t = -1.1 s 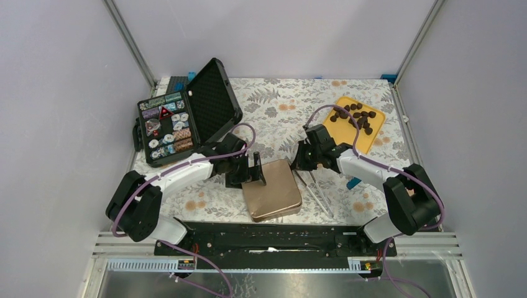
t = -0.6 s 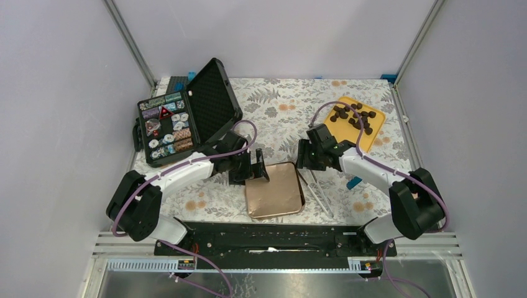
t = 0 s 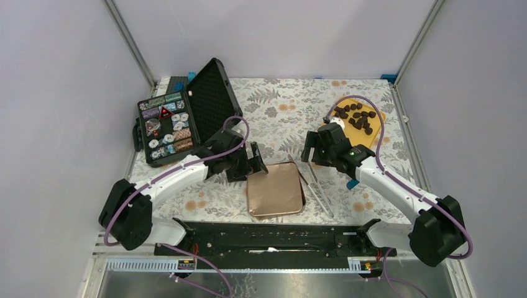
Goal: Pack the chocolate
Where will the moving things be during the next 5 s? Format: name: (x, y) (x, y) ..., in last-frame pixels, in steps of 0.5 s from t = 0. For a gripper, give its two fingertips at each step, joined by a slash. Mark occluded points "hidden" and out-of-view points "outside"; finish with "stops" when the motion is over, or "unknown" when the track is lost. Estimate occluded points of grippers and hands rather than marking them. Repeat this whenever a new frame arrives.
robot's left gripper: (247, 178)/(267, 171) (241, 184)/(262, 175) (246, 194)/(267, 187) (248, 195)/(270, 188) (250, 196)/(272, 189) (245, 187)/(267, 181) (255, 180)/(276, 175) (258, 178)/(279, 174) (257, 175)/(276, 170) (251, 161)/(273, 156) (245, 172)/(267, 168)
robot's right gripper: (302, 156)/(321, 159) (302, 157)/(321, 161) (300, 160)/(319, 163) (293, 180)/(310, 184) (289, 184)/(306, 189) (297, 175)/(312, 177) (297, 187)/(298, 187) (299, 179)/(299, 179) (292, 181)/(293, 181) (287, 152)/(288, 152) (292, 163)/(294, 163)

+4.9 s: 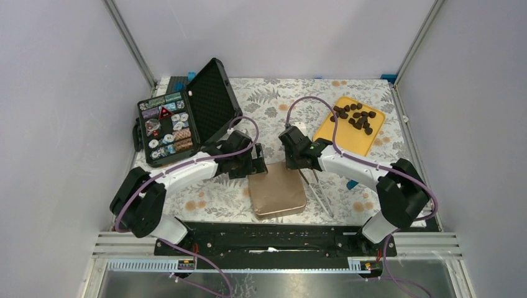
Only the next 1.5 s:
robot's left gripper: (245, 175)/(267, 171) (243, 144)/(266, 140) (231, 142)/(256, 137) (199, 126)/(227, 121)
robot's right gripper: (290, 164)/(291, 164) (293, 164)/(296, 164) (293, 134)/(318, 133) (327, 111)/(353, 116)

